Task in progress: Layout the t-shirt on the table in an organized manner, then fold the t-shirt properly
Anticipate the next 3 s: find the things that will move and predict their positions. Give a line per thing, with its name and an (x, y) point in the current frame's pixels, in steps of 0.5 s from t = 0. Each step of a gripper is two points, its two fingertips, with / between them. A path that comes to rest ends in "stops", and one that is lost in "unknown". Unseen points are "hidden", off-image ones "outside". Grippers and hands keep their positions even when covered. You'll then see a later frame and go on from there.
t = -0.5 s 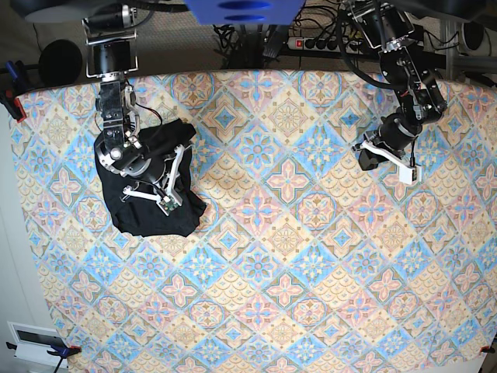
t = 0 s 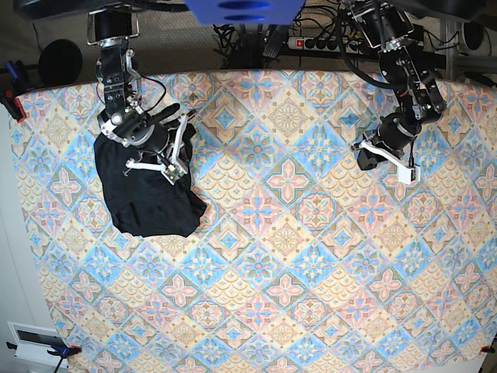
robot's left gripper: (361, 169)/(361, 169) (356, 178)/(355, 178) (373, 157)/(373, 157) (406, 95)/(406, 95) (420, 40)/(420, 40) (365, 21)/(365, 21) (327, 16)/(327, 16)
robot's right gripper: (180, 159)/(180, 159) (183, 145)/(183, 145) (171, 118)/(171, 118) (124, 92)/(124, 92) (127, 38)/(127, 38) (154, 12)/(154, 12) outside

